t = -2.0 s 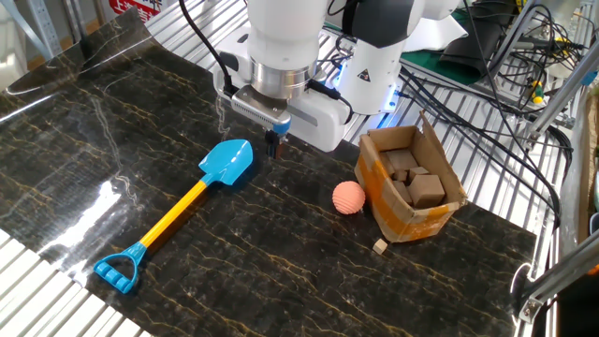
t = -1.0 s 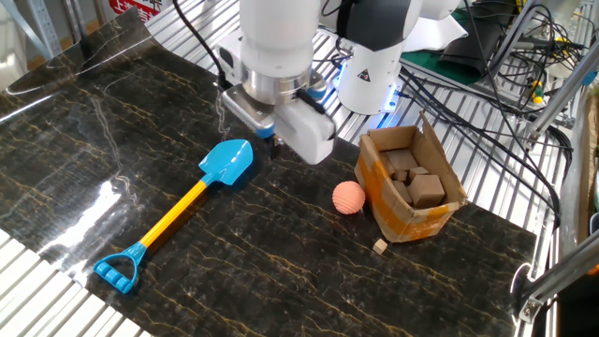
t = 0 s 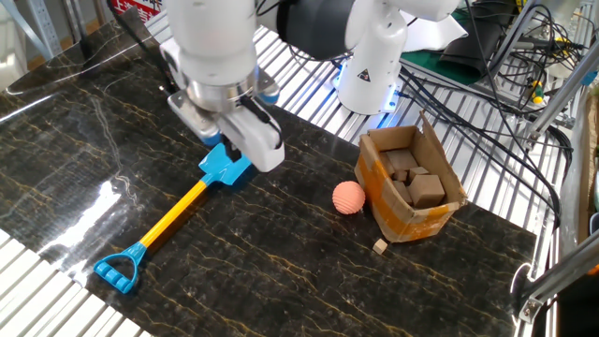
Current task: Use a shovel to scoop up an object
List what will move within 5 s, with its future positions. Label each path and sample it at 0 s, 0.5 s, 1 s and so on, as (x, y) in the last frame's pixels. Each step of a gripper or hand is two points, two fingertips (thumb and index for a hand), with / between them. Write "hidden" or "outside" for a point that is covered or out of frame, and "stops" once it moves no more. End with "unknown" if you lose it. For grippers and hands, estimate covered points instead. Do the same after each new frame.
gripper: (233, 158)/(233, 158) (223, 163)/(223, 163) (224, 164)/(224, 164) (224, 164)/(224, 164) (224, 164)/(224, 164) (213, 169)/(213, 169) (190, 180)/(190, 180) (176, 199)/(176, 199) (165, 210)/(165, 210) stops

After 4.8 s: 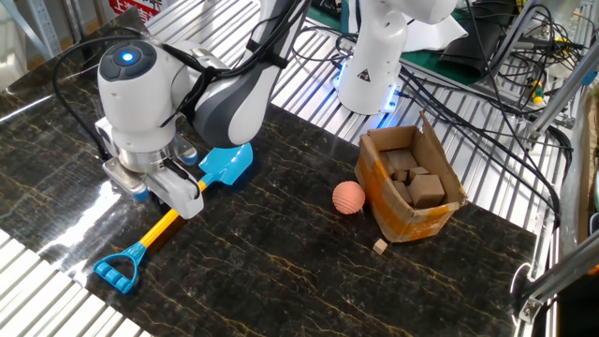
blue and yellow toy shovel: (175, 213) (175, 213) (174, 213) (164, 199) stops
human hand: outside (285, 201)/(273, 182) (231, 190)/(225, 169) (231, 186)/(225, 175) (231, 187)/(224, 178) (231, 187)/(224, 178) (232, 187)/(225, 178) stops
gripper: (164, 211)/(164, 211) (164, 210)/(164, 210) (164, 210)/(164, 210) (164, 210)/(164, 210) (165, 209)/(165, 209) (165, 209)/(165, 209) (165, 209)/(165, 209) (165, 209)/(165, 209) (145, 200)/(174, 226) stops

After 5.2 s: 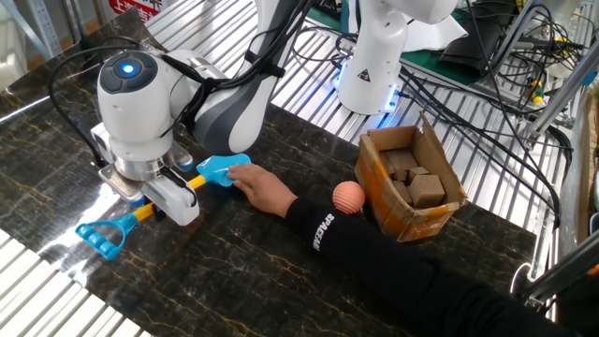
blue and yellow toy shovel: (167, 200) (167, 200) (168, 200) (173, 200) (190, 201) (206, 201) (221, 200) (230, 199) stops
human hand: (235, 183)/(227, 175) (249, 189)/(242, 167) (313, 259)/(299, 236) (466, 335)/(460, 332) (465, 335)/(458, 332) (463, 335)/(457, 331) (462, 335)/(457, 330) (463, 308)/(458, 290) (467, 229)/(464, 206) (454, 221)/(458, 194) (443, 203)/(459, 195)
gripper: (145, 201)/(174, 227) (145, 201)/(174, 227) (155, 212)/(160, 216) (156, 210)/(160, 215) (163, 210)/(165, 216) (178, 209)/(180, 216) (197, 205)/(198, 212) (207, 203)/(208, 209) (212, 204)/(213, 210) stops

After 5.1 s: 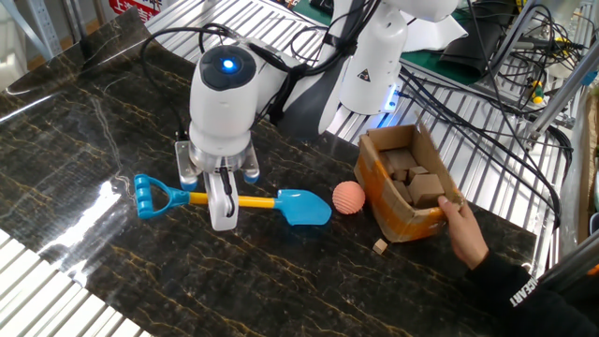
blue and yellow toy shovel: (234, 200) (231, 200) (232, 200) (236, 200) (245, 200) (253, 198) (260, 196) (267, 196) stops
pink ridged ball: (348, 198) (348, 198) (348, 198) (348, 198) (349, 197) (350, 195) (351, 195) (351, 193) (349, 189) stops
human hand: (441, 198)/(460, 196) (440, 199)/(457, 193) (439, 199)/(456, 193) (439, 199)/(455, 192) (439, 199)/(455, 192) (439, 199)/(455, 192) (439, 199)/(455, 192) (440, 199)/(455, 192) (442, 196)/(454, 182) (444, 194)/(454, 171) (444, 195)/(453, 171)
gripper: (212, 204)/(213, 210) (212, 205)/(214, 211) (211, 205)/(213, 211) (214, 204)/(215, 210) (220, 201)/(221, 207) (228, 201)/(229, 207) (237, 199)/(238, 205) (245, 200)/(246, 206) (250, 200)/(251, 206) stops

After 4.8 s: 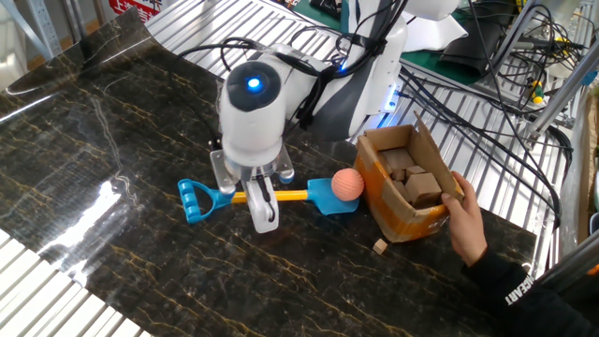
blue and yellow toy shovel: (270, 197) (266, 198) (263, 199) (265, 200) (266, 200) (266, 200) (263, 200) (255, 200) (247, 200) (243, 200) (243, 203)
pink ridged ball: (347, 184) (348, 184) (349, 183) (348, 181) (346, 179) (343, 176) (340, 174) (332, 172) (325, 170) (318, 168) (311, 166)
human hand: (444, 195)/(453, 171) (444, 195)/(453, 171) (387, 186)/(382, 166) (360, 184)/(347, 162) (356, 183)/(338, 162) (357, 183)/(335, 163) (374, 203)/(353, 186) (415, 255)/(399, 243) (456, 306)/(446, 300) (480, 335)/(474, 334) (481, 335)/(474, 335)
gripper: (251, 200)/(253, 207) (248, 203)/(250, 209) (246, 204)/(249, 211) (247, 205)/(250, 211) (249, 209)/(251, 215) (250, 206)/(253, 212) (245, 208)/(247, 215) (235, 205)/(238, 212) (229, 206)/(232, 213) (224, 206)/(228, 213) (224, 208)/(227, 214)

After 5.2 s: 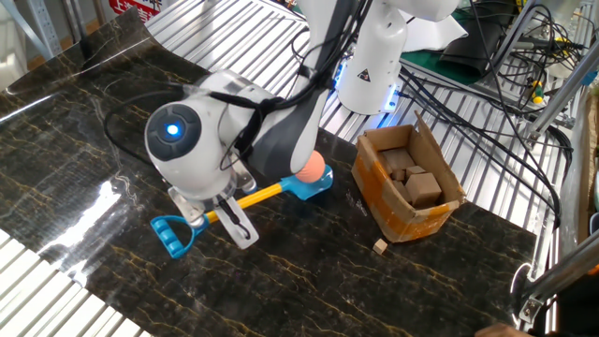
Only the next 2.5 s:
gripper: (228, 212)/(232, 217) (232, 215)/(236, 220) (231, 217)/(236, 221) (231, 217)/(236, 221) (231, 217)/(236, 221) (220, 206)/(247, 234)

